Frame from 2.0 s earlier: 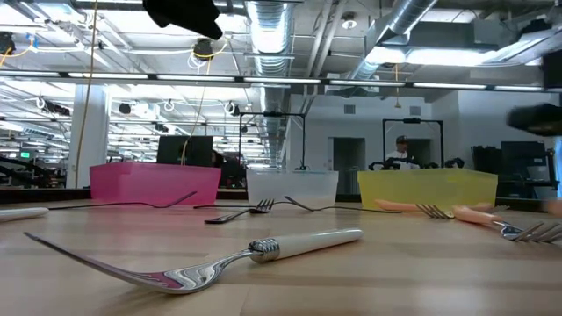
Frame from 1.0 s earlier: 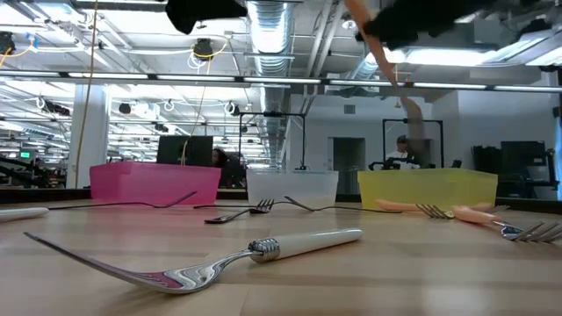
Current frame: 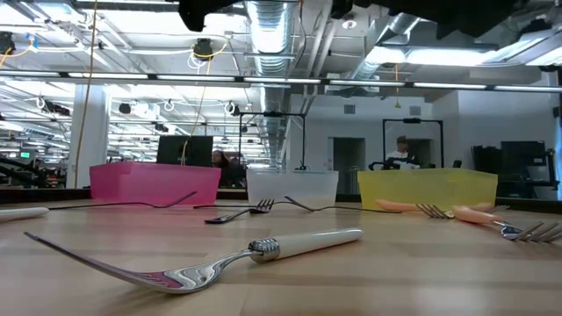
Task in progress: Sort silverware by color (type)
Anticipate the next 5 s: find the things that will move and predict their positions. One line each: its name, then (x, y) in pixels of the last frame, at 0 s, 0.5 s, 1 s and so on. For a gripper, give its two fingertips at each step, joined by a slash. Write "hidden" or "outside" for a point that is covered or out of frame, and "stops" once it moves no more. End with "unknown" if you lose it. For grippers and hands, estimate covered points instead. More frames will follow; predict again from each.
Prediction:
peach-handled fork: (302, 14) (297, 14) (296, 16) (277, 15) (258, 13) (239, 12) (240, 13) (241, 17) (237, 29) (216, 51) (195, 72)
robot's left gripper: outside (258, 4)/outside (259, 22)/(260, 5) (262, 8)/outside outside (261, 4)/outside (260, 4)/(260, 1) (251, 22)/(249, 9) (204, 26)/(206, 10) (179, 14)/(186, 0) (165, 11)/outside
robot's right gripper: outside outside outside outside outside outside outside outside outside (216, 25)/(218, 30) (189, 53)/(193, 57)

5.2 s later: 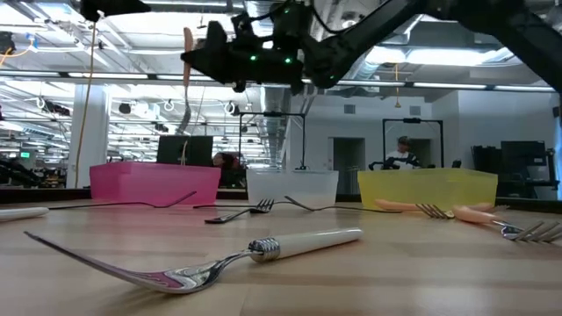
peach-handled fork: (186, 81) (179, 117) (180, 136) (182, 147) (183, 149) hidden hidden hidden hidden hidden hidden
robot's left gripper: (152, 11)/outside (145, 15)/(156, 4) (145, 19)/(156, 8) (145, 19)/(156, 8) (145, 20)/(156, 9) (145, 20)/(156, 8) (151, 17)/(159, 3) (153, 15)/(160, 1) (158, 11)/outside (175, 6)/outside outside
robot's right gripper: (182, 59)/(186, 63) (172, 89)/(176, 92) (170, 118)/(176, 121) (174, 127)/(179, 128) (173, 130)/(181, 132) (169, 121)/(178, 124) (219, 6)/(223, 12) outside outside outside outside/(464, 5)

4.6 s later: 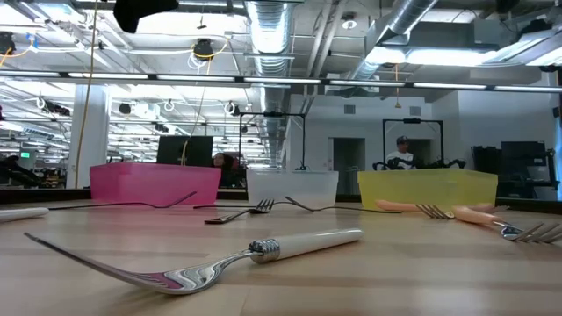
robot's left gripper: (178, 7)/outside outside outside (172, 31)/outside (199, 77)/(202, 59) (231, 124)/(243, 114) (241, 156)/(259, 157) (235, 194)/(256, 200) (237, 213)/(253, 217) (245, 217)/(245, 217) (254, 200)/(254, 200)
robot's right gripper: outside outside/(463, 6) outside/(467, 10) (480, 1)/(461, 24) (477, 6)/(459, 28) (475, 14)/(458, 35) (475, 19)/(460, 39) (475, 20)/(460, 39) (476, 24)/(462, 43) stops

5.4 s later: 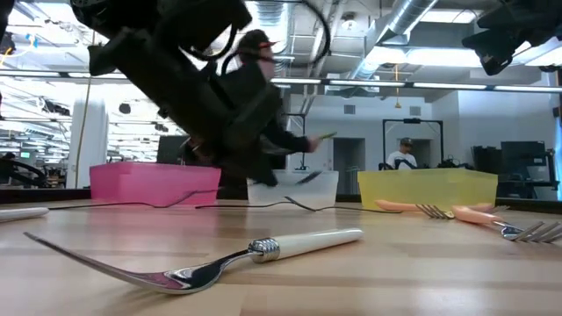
black fork: (255, 185) (274, 95) (259, 67) (244, 40) (228, 12) (229, 17) (230, 22) (229, 27) stops
robot's left gripper: (273, 180)/(273, 180) (288, 98)/(288, 98) (242, 34)/(242, 34) outside outside outside outside (246, 12)/(246, 12) stops
robot's right gripper: (476, 27)/(462, 46) (474, 29)/(460, 47) (444, 37)/(434, 54) (394, 44)/(387, 63) (330, 27)/(325, 50) outside/(259, 15) outside/(246, 9) outside/(243, 3) outside/(242, 10) (243, 6)/(243, 11) (243, 7)/(242, 12)

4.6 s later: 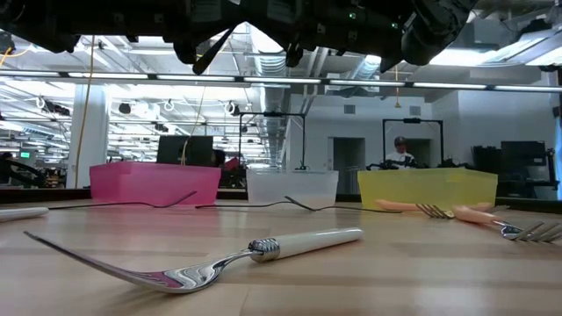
black fork: (233, 27) (233, 27) (234, 24) (252, 23) (287, 33) (338, 62) (375, 93) (412, 124) (425, 142) (427, 164) (427, 177)
robot's left gripper: (246, 13)/(246, 13) (246, 13)/(246, 12) (244, 23)/(244, 10) (235, 29)/(234, 14) (200, 14)/outside (187, 8)/outside (180, 7)/outside (171, 1)/outside stops
robot's right gripper: (243, 8)/(242, 13) (243, 6)/(243, 11) (245, 6)/(245, 7) (247, 13)/(247, 14) (287, 14)/(287, 14) (335, 65)/(335, 65) (381, 98)/(381, 98) (412, 119)/(412, 119) (419, 136)/(419, 135) (418, 163)/(418, 162) (420, 178)/(419, 177)

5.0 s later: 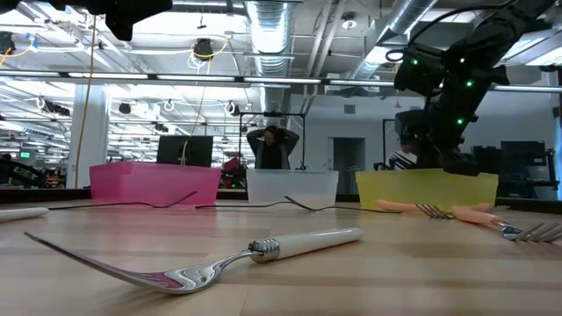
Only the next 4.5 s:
robot's left gripper: (171, 4)/outside (171, 4)/outside (171, 5)/outside outside outside (148, 8)/outside (147, 20)/(141, 1) (138, 44)/(134, 28) (144, 75)/(141, 61) (145, 82)/(143, 68)
robot's right gripper: (420, 178)/(419, 177) (422, 184)/(421, 182) (414, 178)/(411, 170) (399, 56)/(393, 61) outside (453, 10)/(441, 24) (449, 25)/(437, 38) (449, 30)/(437, 43) (449, 31)/(437, 44) (448, 35)/(437, 48)

